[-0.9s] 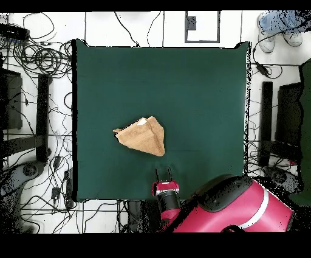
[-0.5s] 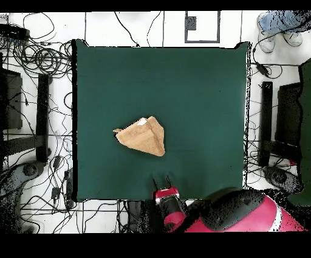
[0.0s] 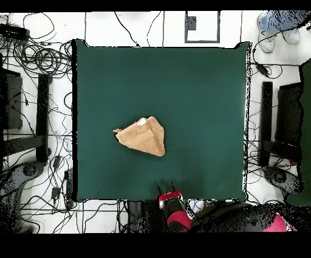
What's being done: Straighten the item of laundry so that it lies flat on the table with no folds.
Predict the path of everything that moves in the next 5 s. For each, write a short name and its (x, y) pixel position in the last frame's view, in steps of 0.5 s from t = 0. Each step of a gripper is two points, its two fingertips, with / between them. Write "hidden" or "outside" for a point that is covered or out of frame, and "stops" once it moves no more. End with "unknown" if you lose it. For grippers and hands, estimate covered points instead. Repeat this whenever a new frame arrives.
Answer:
tan towel: (144, 136) (144, 136) (144, 136) (144, 131) (142, 123) (143, 117) (144, 116) (144, 115) (143, 109) (143, 96) (145, 91)
black two-finger gripper: (158, 185)/(172, 182) (152, 171)/(166, 168) (140, 161)/(154, 159) (133, 150)/(147, 148) (130, 140)/(143, 138) (134, 132)/(146, 132) (136, 130)/(149, 131) (137, 129)/(150, 130) (137, 122)/(149, 123) (138, 107)/(151, 107) (140, 98)/(153, 98)

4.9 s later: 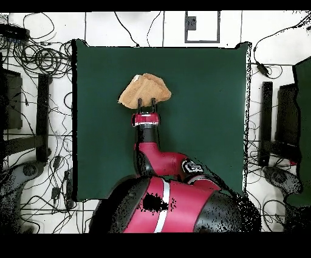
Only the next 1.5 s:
black two-finger gripper: (139, 98)/(153, 98) (141, 97)/(155, 97) (141, 95)/(155, 95) (143, 92)/(157, 92)

